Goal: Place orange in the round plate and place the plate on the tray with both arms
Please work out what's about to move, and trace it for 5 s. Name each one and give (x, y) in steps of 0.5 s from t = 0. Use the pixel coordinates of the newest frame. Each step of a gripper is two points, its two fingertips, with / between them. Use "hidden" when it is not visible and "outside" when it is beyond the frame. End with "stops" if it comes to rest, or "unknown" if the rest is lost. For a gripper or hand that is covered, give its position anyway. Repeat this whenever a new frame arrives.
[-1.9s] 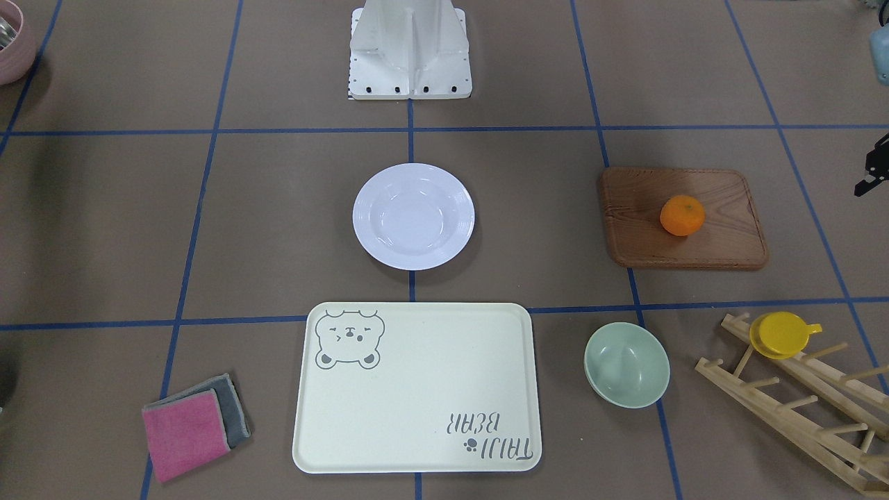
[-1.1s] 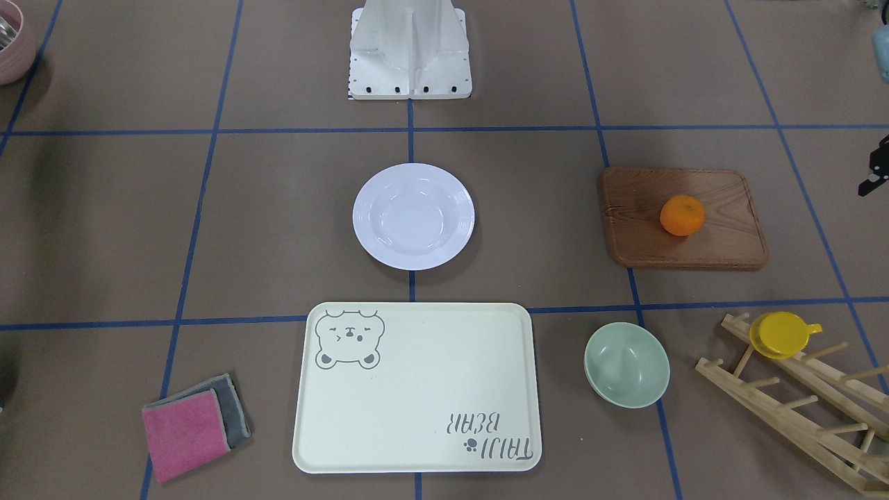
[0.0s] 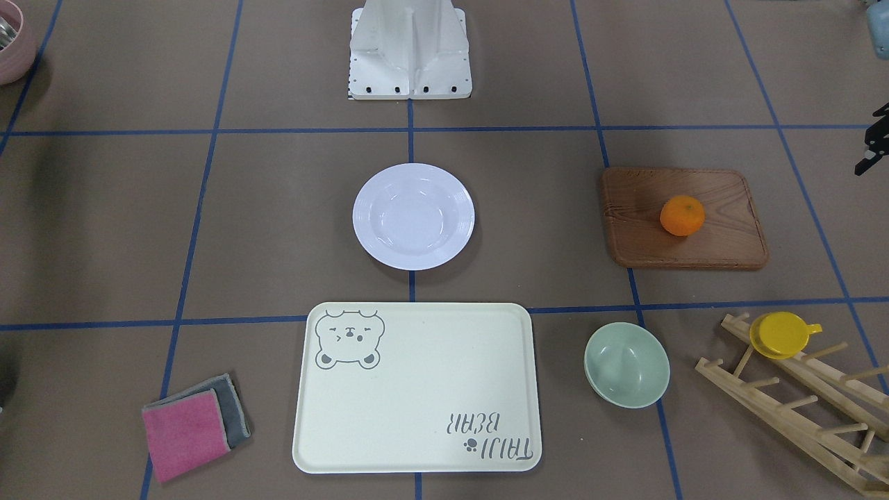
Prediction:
orange: (682, 215) (682, 215) (682, 215) (682, 215) (682, 215) (682, 215) (682, 215) (682, 215) (665, 215) (645, 214) (573, 209)
robot's left gripper: outside/(861, 175) outside/(862, 172) outside/(851, 170) (828, 209)/(775, 179) (740, 213)/(693, 187) (713, 223)/(668, 200) (714, 225)/(669, 203) (711, 226)/(667, 205) (705, 228)/(662, 206) (687, 225)/(654, 208) (604, 220)/(568, 206)

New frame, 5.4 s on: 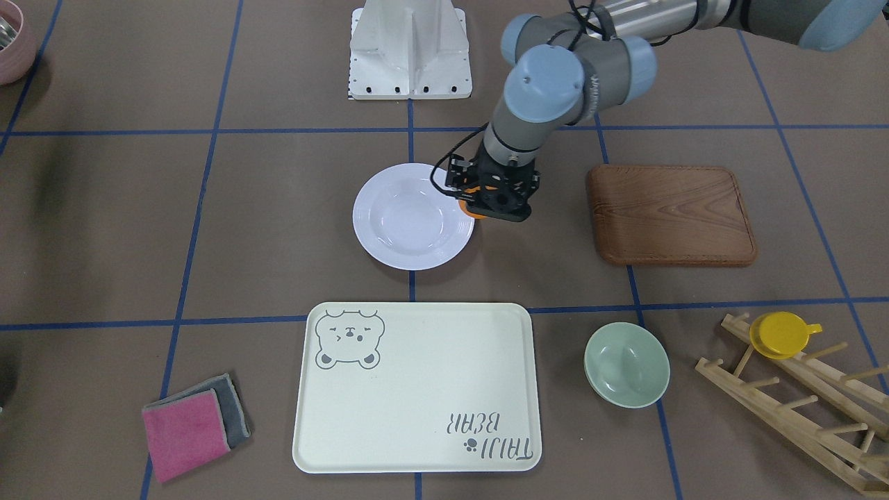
orange: (478, 201) (438, 209) (410, 214) stops
robot's left gripper: (505, 200)/(467, 191) (436, 206)/(400, 200) (432, 215)/(395, 209) (453, 203)/(405, 193) (571, 190)/(520, 172) (724, 221)/(670, 195) (803, 245)/(747, 218) (812, 252)/(756, 225) (814, 260)/(758, 233) stops
robot's right gripper: outside outside outside (7, 213)/outside (124, 201)/(75, 233) (264, 194)/(220, 215) (361, 172)/(328, 183) (341, 168)/(328, 177) (352, 172)/(341, 181) (371, 181)/(360, 190) (378, 191)/(371, 196)

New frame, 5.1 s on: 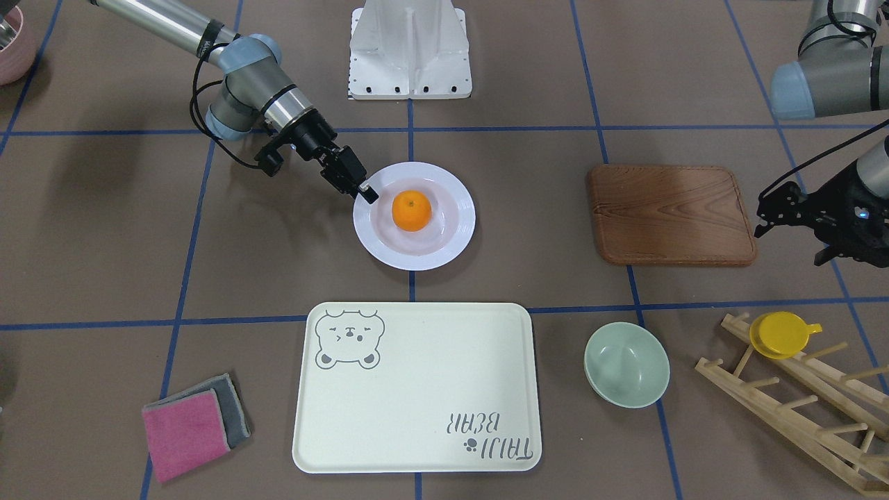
orange: (411, 211) (417, 224) (422, 237) (430, 317) (434, 376) (425, 386) (419, 392) stops
white round plate: (414, 215) (417, 218) (421, 221) (431, 299) (437, 358) (429, 368) stops
robot's left gripper: (814, 261)/(759, 234) (814, 261)/(759, 234) (814, 261)/(758, 234) (815, 250)/(759, 222) (817, 242)/(761, 214) (817, 241)/(761, 213) (817, 241)/(761, 213) (817, 241)/(761, 213) (817, 241)/(761, 213) (818, 241)/(761, 213) (826, 240)/(768, 212)
robot's right gripper: (380, 194)/(375, 197) (381, 193)/(380, 193) (379, 195)/(378, 196) (392, 263)/(391, 264) (397, 318)/(396, 318) (389, 328)/(388, 328) (389, 329)/(387, 328) (390, 318)/(383, 313) (380, 273)/(376, 273) (353, 209)/(343, 218) (283, 208)/(254, 226)

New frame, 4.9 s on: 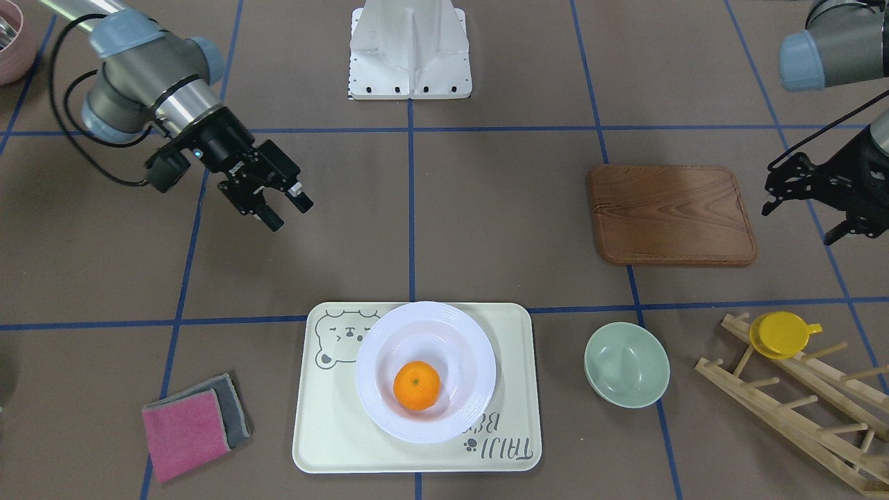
robot's left gripper: (823, 241)/(766, 213) (830, 240)/(772, 211) (868, 242)/(807, 211) outside/(866, 210) outside/(888, 194) outside/(884, 193) outside/(883, 194) outside/(875, 199) stops
robot's right gripper: (317, 200)/(293, 216) (172, 219)/(130, 244) (78, 231)/(23, 259) outside outside outside outside outside outside outside outside

